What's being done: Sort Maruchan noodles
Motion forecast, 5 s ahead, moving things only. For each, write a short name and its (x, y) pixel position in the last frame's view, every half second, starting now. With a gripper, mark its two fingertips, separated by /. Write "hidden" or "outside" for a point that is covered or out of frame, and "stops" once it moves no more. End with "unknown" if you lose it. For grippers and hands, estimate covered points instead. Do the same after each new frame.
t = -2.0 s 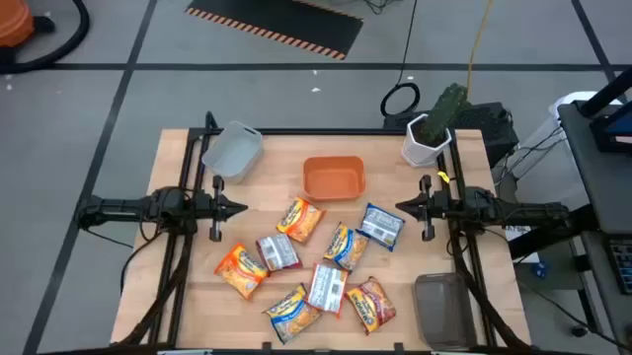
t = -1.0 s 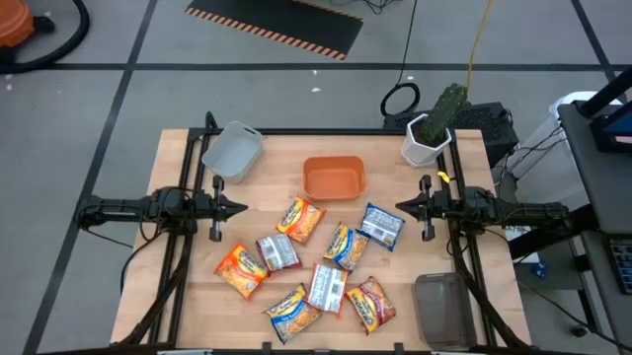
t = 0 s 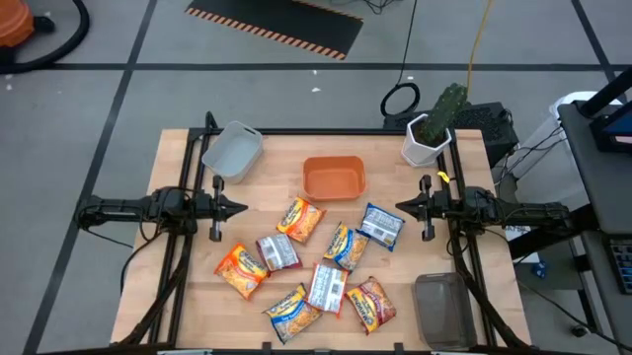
robot's left gripper: (248, 209)/(248, 209) (248, 209)/(248, 209) (248, 209)/(248, 209) (248, 209)/(248, 209) (248, 209)/(248, 209) (248, 209)/(248, 209) (248, 209)/(248, 209) (247, 207)/(247, 207) (240, 189)/(240, 189) (251, 171)/(251, 171) (287, 169)/(287, 169)
robot's right gripper: (395, 208)/(395, 208) (395, 208)/(395, 208) (395, 208)/(395, 208) (391, 208)/(391, 208) (401, 191)/(401, 191) (410, 170)/(410, 170) (403, 163)/(403, 163) (393, 175)/(393, 175) (384, 179)/(384, 179) (387, 181)/(387, 181) (400, 205)/(400, 203)

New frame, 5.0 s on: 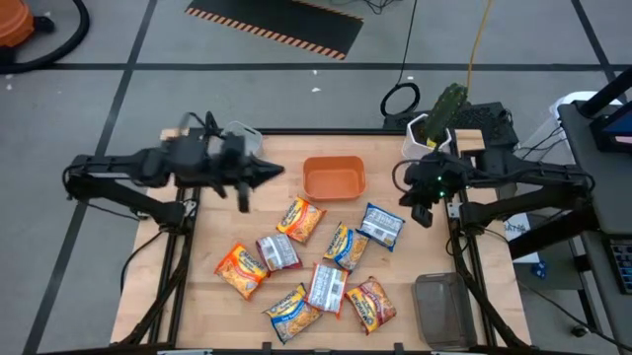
blue noodle packet: (381, 226) (381, 226) (380, 226) (380, 226) (378, 226) (375, 225) (373, 226) (384, 232) (385, 231) (375, 225) (362, 210)
robot's left gripper: (287, 169)/(287, 169) (316, 212)/(316, 212) (321, 233)/(321, 233) (318, 235)/(318, 235) (303, 244)/(303, 244) (300, 239)/(300, 239) (308, 214)/(308, 214) (323, 190)/(325, 194) (339, 183)/(343, 195) (339, 188)/(341, 208) (335, 193)/(334, 214)
robot's right gripper: (400, 205)/(400, 203) (408, 226)/(408, 216) (403, 225)/(406, 213) (399, 228)/(402, 216) (399, 235)/(401, 224) (392, 228)/(392, 225) (389, 237)/(389, 237) (398, 242)/(398, 242) (389, 230)/(389, 230) (376, 222)/(376, 222) (359, 203)/(359, 203)

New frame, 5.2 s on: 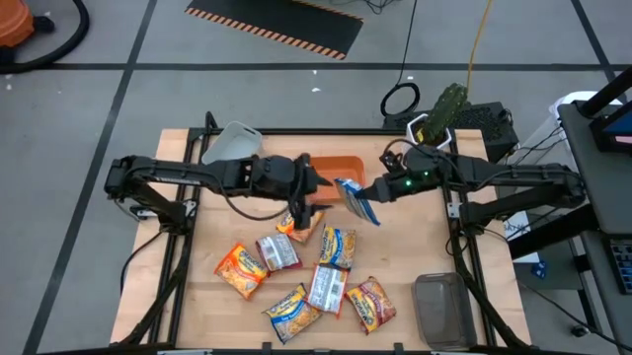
blue noodle packet: (357, 201) (356, 188) (354, 173) (355, 160) (357, 150) (359, 138) (363, 124) stops
robot's left gripper: (333, 184)/(334, 204) (322, 162)/(325, 183) (315, 145)/(322, 160) (316, 145)/(323, 158) (332, 138)/(338, 153) (337, 128)/(342, 141) (348, 129)/(348, 139) (345, 120)/(342, 128) (344, 121)/(338, 132) (346, 120)/(344, 131) (353, 131)/(348, 144)
robot's right gripper: (355, 196)/(355, 196) (354, 178)/(354, 178) (355, 162)/(355, 162) (358, 151)/(358, 151) (365, 143)/(365, 143) (366, 128)/(366, 128) (362, 115)/(362, 115) (366, 108)/(366, 108) stops

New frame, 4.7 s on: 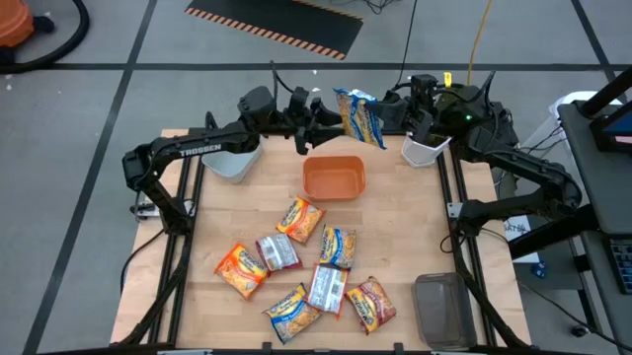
blue noodle packet: (360, 118) (362, 123) (367, 130) (362, 134) (357, 137) (357, 126) (355, 123) (347, 116) (337, 108) (328, 101) (314, 95)
robot's left gripper: (348, 121)/(344, 133) (354, 128)/(352, 142) (361, 132)/(357, 142) (364, 133)/(360, 141) (365, 139)/(361, 150) (364, 134)/(362, 144) (358, 126)/(356, 130) (351, 118)/(348, 122) (338, 110)/(335, 113) (334, 105)/(333, 108) (312, 95)/(315, 97)
robot's right gripper: (366, 105)/(366, 105) (367, 107)/(367, 107) (368, 113)/(368, 113) (362, 116)/(362, 116) (360, 120)/(360, 120) (367, 106)/(367, 106) (368, 100)/(368, 100) (373, 92)/(371, 90) (397, 99)/(399, 96) (395, 100)/(398, 96) (402, 91)/(406, 87)

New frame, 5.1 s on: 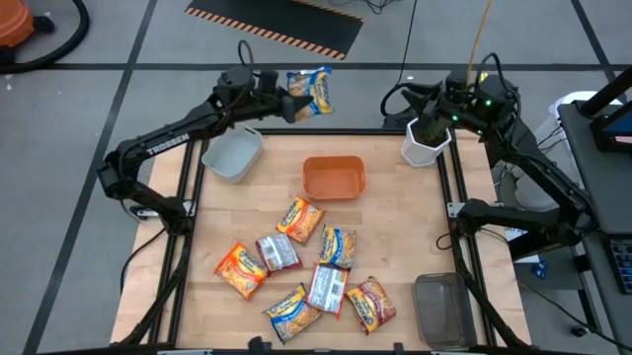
blue noodle packet: (310, 94) (281, 111) (247, 113) (236, 128) (225, 143) (229, 154) stops
robot's left gripper: (308, 97)/(312, 99) (279, 114)/(286, 115) (246, 116)/(253, 116) (232, 131)/(238, 128) (225, 143)/(231, 140) (224, 149)/(234, 144) (226, 136)/(240, 133) (237, 135)/(250, 134) (254, 150)/(267, 154) (265, 171)/(274, 183) (268, 192)/(272, 208)
robot's right gripper: (403, 90)/(408, 85) (400, 85)/(405, 80) (397, 88)/(402, 83) (394, 90)/(399, 85) (394, 90)/(398, 85) (394, 90)/(398, 85) (391, 91)/(395, 86) (388, 108)/(392, 104) (391, 131)/(395, 126) (391, 126)/(395, 123) (376, 121)/(380, 120)

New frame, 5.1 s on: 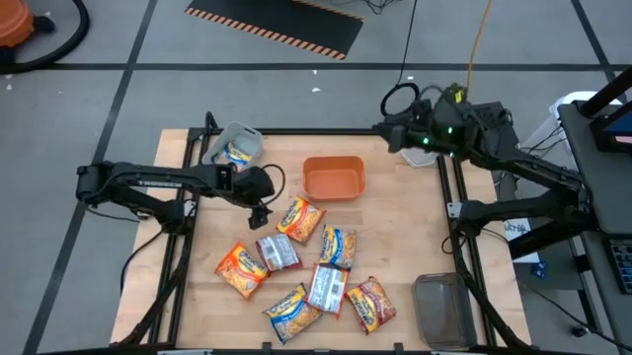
orange noodle packet: (300, 220) (300, 220) (300, 220) (303, 220) (306, 220) (303, 218) (291, 216) (301, 208) (316, 200) (332, 192) (343, 187)
robot's left gripper: (268, 197)/(272, 213) (271, 211)/(274, 227) (276, 219)/(279, 235) (278, 221)/(281, 237) (287, 224)/(290, 236) (284, 225)/(284, 225) (274, 217)/(274, 217) (272, 209)/(272, 209) (289, 199)/(289, 200) (310, 189)/(310, 189) (334, 179)/(334, 180)
robot's right gripper: (373, 127)/(378, 126) (355, 149)/(359, 148) (355, 152)/(359, 149) (362, 157)/(366, 152) (376, 166)/(379, 159) (373, 164)/(376, 158) (349, 173)/(352, 170) (313, 191)/(317, 188) (318, 184)/(321, 180) (347, 176)/(346, 171) (370, 182)/(364, 176)

